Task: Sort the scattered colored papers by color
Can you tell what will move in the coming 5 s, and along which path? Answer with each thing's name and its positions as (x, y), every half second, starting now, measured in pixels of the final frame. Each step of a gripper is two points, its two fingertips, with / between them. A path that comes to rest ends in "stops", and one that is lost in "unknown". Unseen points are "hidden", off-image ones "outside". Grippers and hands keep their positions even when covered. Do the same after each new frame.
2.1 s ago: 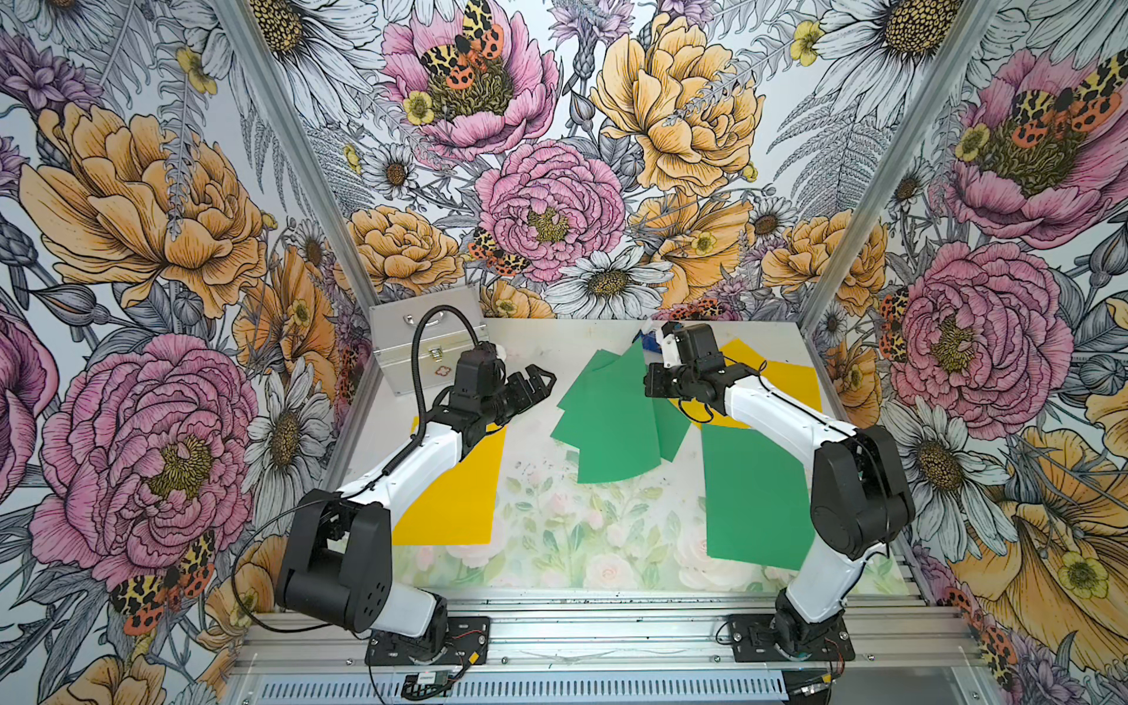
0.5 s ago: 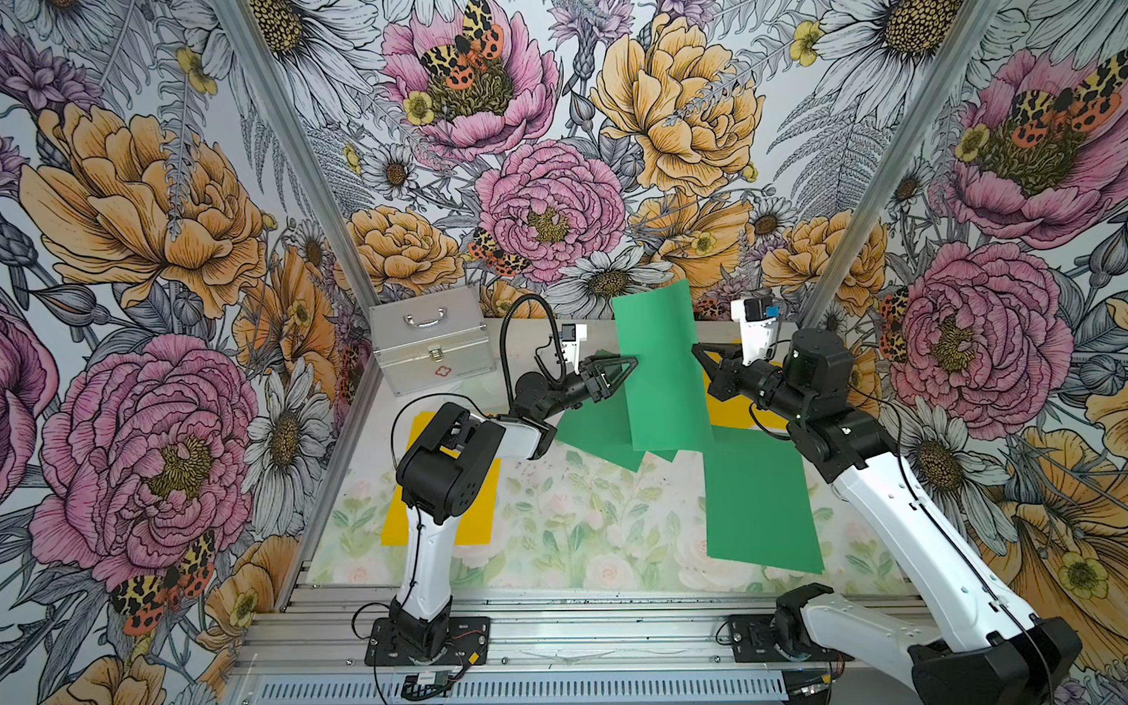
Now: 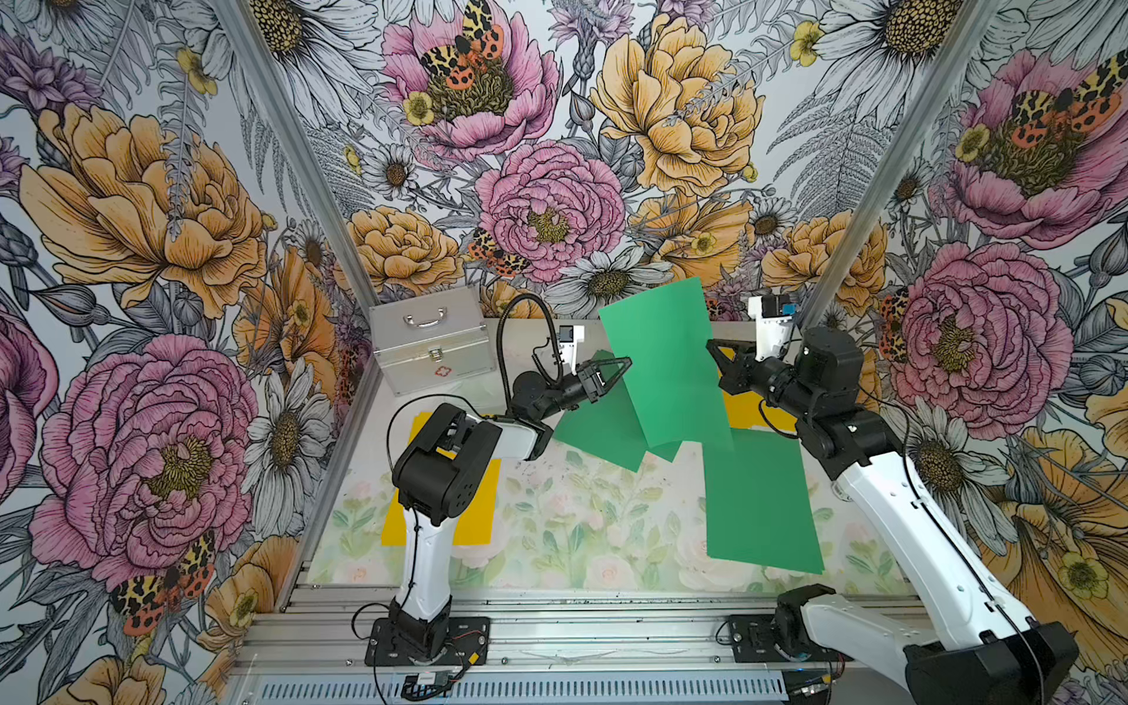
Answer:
green paper sheet 1: (668, 363) (679, 363) (726, 361) (769, 411) (777, 457) (761, 486) (761, 490) stops
robot's left gripper: (630, 361)/(630, 361) (638, 361)/(639, 361) (707, 364)/(707, 364) (747, 395)/(747, 395) (730, 426)/(731, 426) (713, 464)/(714, 464) (720, 457)/(721, 457) (722, 464)/(722, 463) (722, 464)/(723, 464) (720, 465)/(720, 465) (702, 460)/(723, 451)
robot's right gripper: (709, 342)/(710, 342) (717, 346)/(742, 349) (776, 363)/(807, 378) (822, 357)/(823, 358) (788, 392)/(789, 393) (754, 433)/(754, 433) (748, 453)/(748, 453) (752, 458)/(753, 458) stops

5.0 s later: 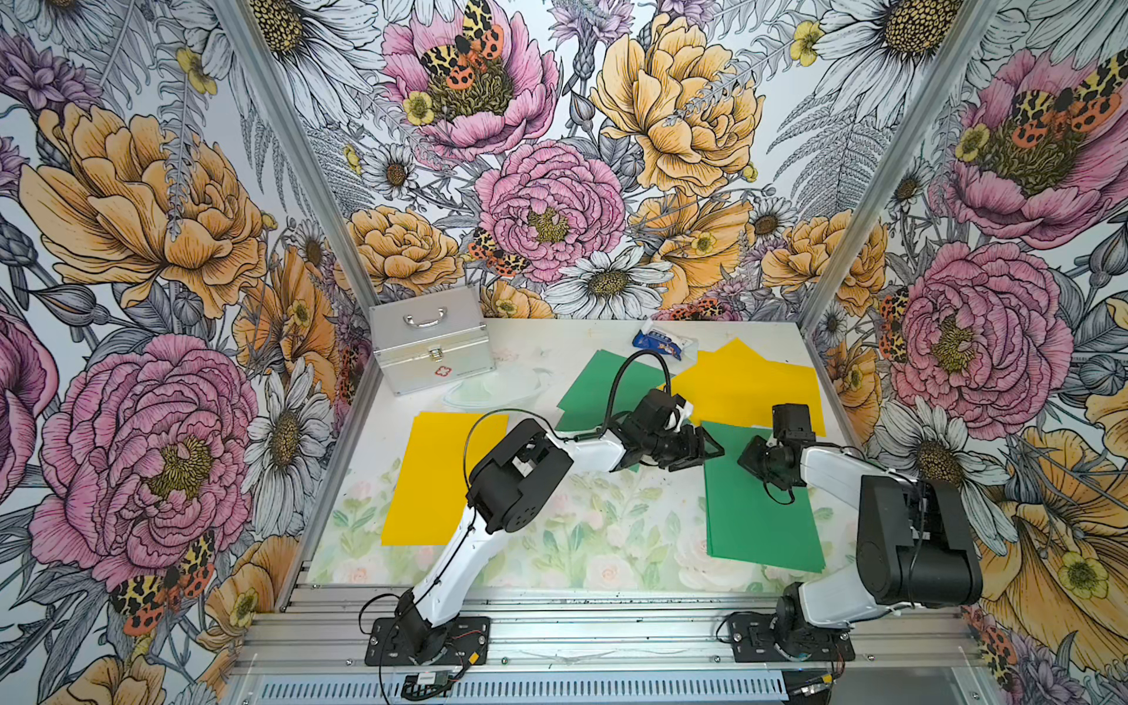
robot's left gripper: (702, 460)/(723, 451) (631, 414)/(666, 405) (621, 404)/(655, 394) (625, 405)/(657, 396) (629, 406)/(660, 396) (651, 398)/(680, 386) (684, 393)/(710, 380) (693, 404)/(718, 388) stops
robot's right gripper: (749, 465)/(750, 465) (746, 450)/(753, 455) (752, 377)/(785, 400) (797, 361)/(828, 388) (790, 375)/(815, 400) (772, 373)/(797, 394) (750, 376)/(777, 392) (738, 377)/(765, 392) (774, 357)/(811, 374) (789, 364)/(822, 386) (791, 363)/(817, 388)

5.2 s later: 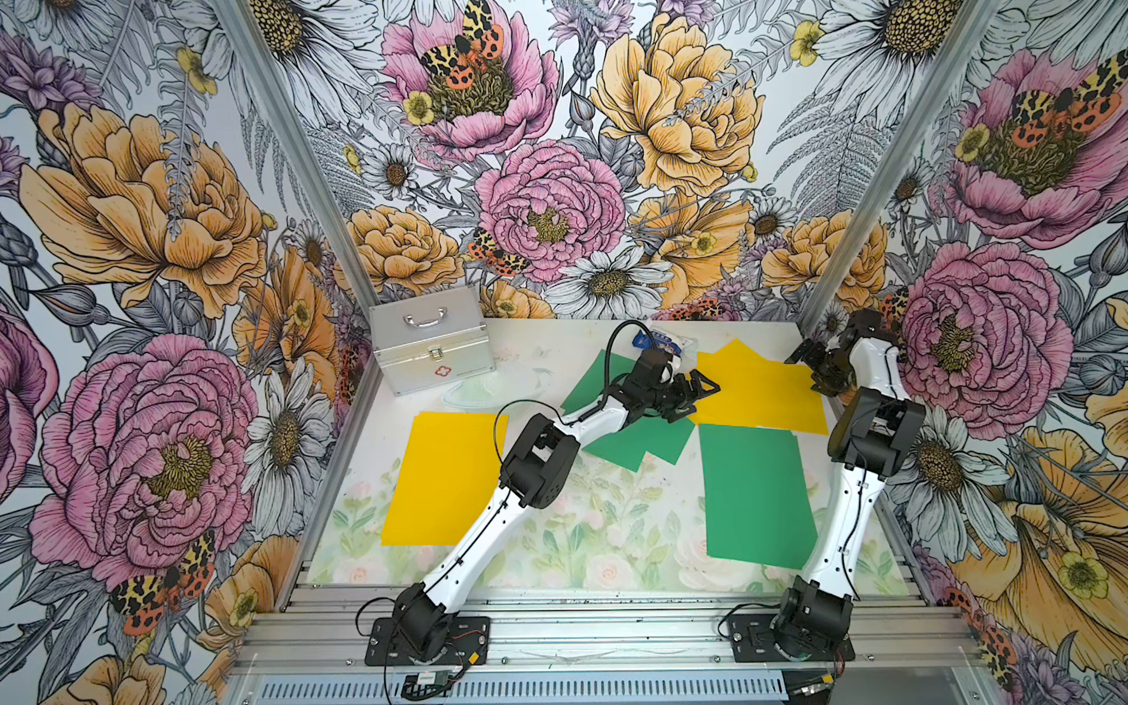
green paper sheet 2: (613, 409) (613, 409) (604, 409) (595, 409) (585, 409) stops
green paper sheet 3: (631, 407) (633, 409) (622, 407) (610, 405) (599, 404) stops
robot's left gripper: (698, 409)/(720, 389) (704, 410)/(726, 389) (694, 411)/(723, 398) (651, 401)/(681, 385) (636, 402)/(667, 388) (652, 385)/(682, 373) (661, 393)/(689, 381) (669, 398)/(698, 385) (672, 399)/(700, 386) (684, 403)/(694, 399) (667, 403)/(668, 403)
robot's right gripper: (785, 363)/(810, 387) (769, 364)/(794, 386) (760, 369)/(787, 387) (711, 375)/(739, 388) (684, 381)/(713, 391) (704, 373)/(738, 383) (753, 373)/(790, 389) (787, 388)/(823, 409) (799, 393)/(835, 416) (791, 387)/(822, 411) (767, 382)/(799, 404)

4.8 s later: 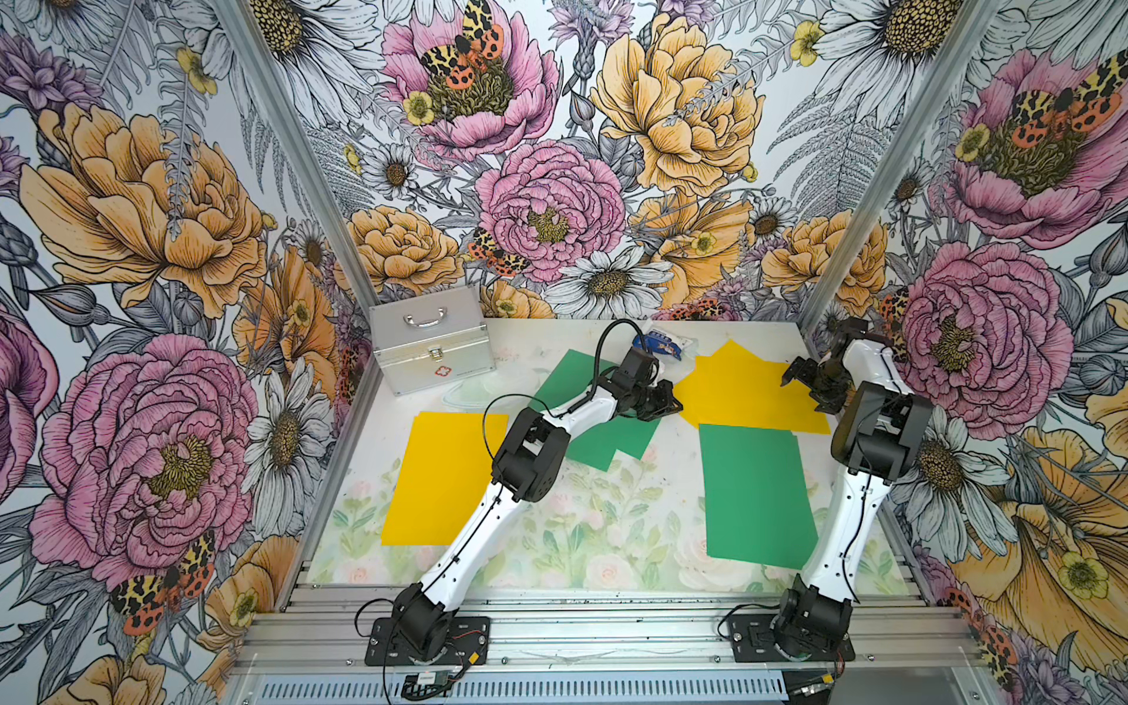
yellow paper sheet 1: (728, 395) (696, 392) (670, 390) (650, 385) (630, 378) (610, 375) (605, 363) (602, 345) (597, 339) (592, 343) (584, 345)
yellow paper sheet 2: (760, 393) (736, 387) (702, 387) (675, 390) (666, 390) stops
blue and white packet: (665, 344) (660, 341) (644, 339) (631, 338) stops
robot's left gripper: (681, 407)/(681, 407) (644, 399)/(644, 398) (628, 376)/(629, 375) (600, 367)/(600, 367) (586, 334)/(587, 334) (591, 330)/(592, 330) (601, 330)/(601, 330) (605, 321)/(606, 321) (587, 328)/(588, 328) (576, 334)/(577, 334) (539, 349)/(576, 345)
robot's right gripper: (782, 385)/(814, 408) (743, 373)/(775, 394) (704, 374)/(736, 394) (678, 375)/(705, 398) (648, 373)/(667, 401) (618, 364)/(623, 393) (611, 358)/(606, 386) (607, 346)/(597, 370) (610, 346)/(606, 351) (609, 353)/(609, 353) (614, 358)/(614, 358)

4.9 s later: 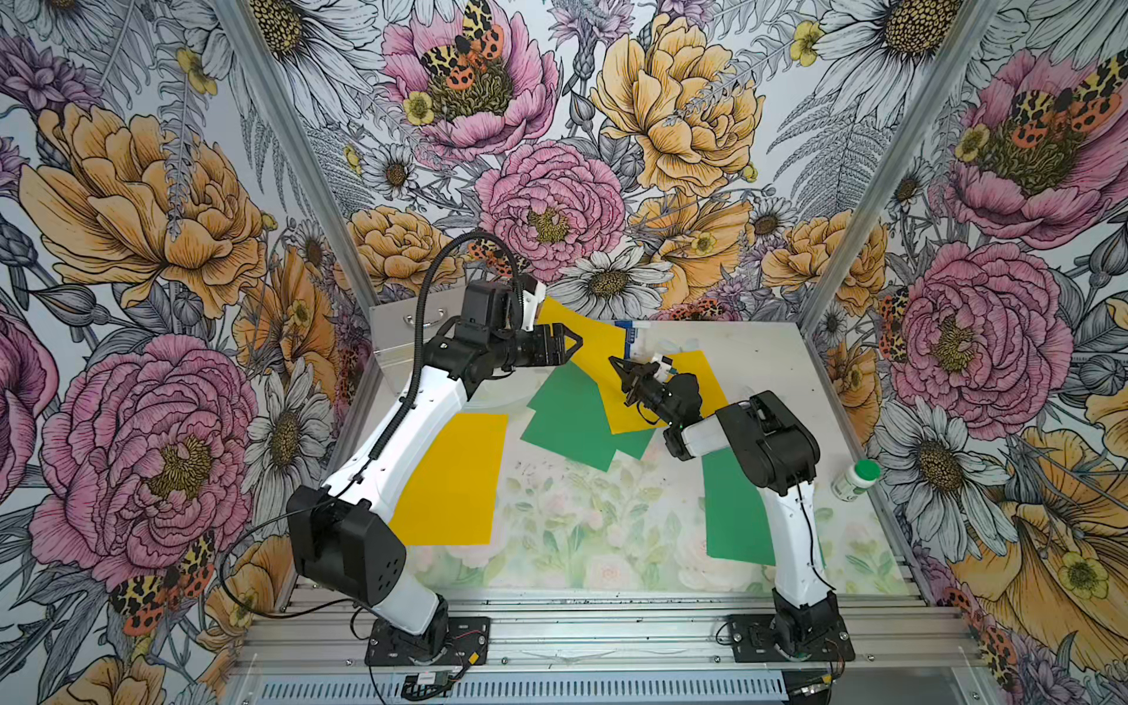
yellow paper sheet 1: (587, 345) (570, 343) (553, 340) (501, 397) (455, 450) (447, 471) (449, 465) (448, 473) stops
robot's left gripper: (550, 344)/(580, 342) (493, 374)/(532, 364) (467, 393)/(506, 379) (412, 403)/(451, 379) (404, 415)/(438, 385) (423, 444)/(452, 409) (425, 456)/(454, 420) (428, 467)/(454, 431) (431, 478)/(455, 441) (438, 481)/(457, 443) (440, 484)/(459, 445)
robot's right gripper: (613, 356)/(613, 357) (611, 336)/(612, 336) (561, 358)/(561, 358) (479, 390)/(480, 389) (483, 416)/(484, 416) (483, 439)/(483, 439) (480, 436)/(481, 436) (479, 448)/(479, 448) (480, 449)/(480, 450) (477, 448)/(484, 454) (499, 430)/(517, 447)

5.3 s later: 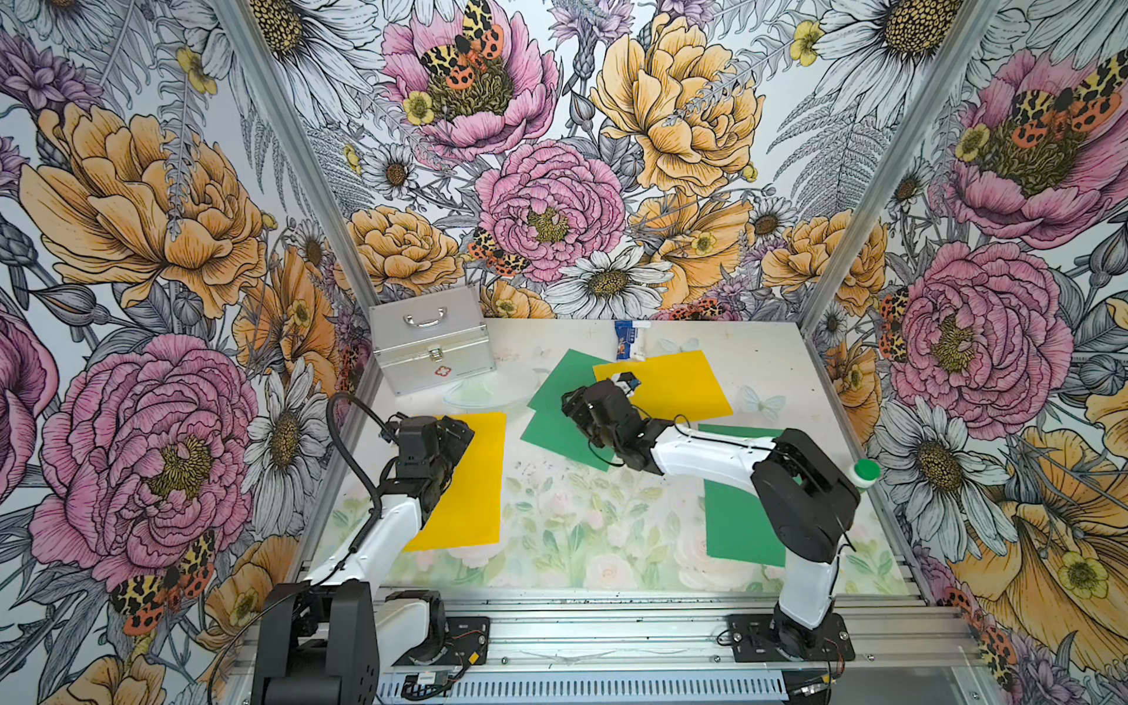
robot's left gripper: (443, 461)/(464, 424) (500, 375)/(530, 351) (579, 367)/(604, 351) (595, 380)/(620, 364) (601, 381)/(627, 365) (619, 387)/(641, 374) (622, 393)/(631, 388) (617, 394)/(622, 392) (621, 389)/(622, 389) (633, 365)/(634, 365) (637, 359)/(638, 359)
robot's right gripper: (567, 395)/(586, 416) (699, 362)/(724, 383) (711, 373)/(737, 389) (713, 385)/(738, 401) (704, 386)/(726, 401) (701, 386)/(722, 401) (701, 389)/(721, 404) (704, 387)/(724, 403) (704, 382)/(726, 408) (682, 404)/(685, 432) (684, 393)/(677, 416)

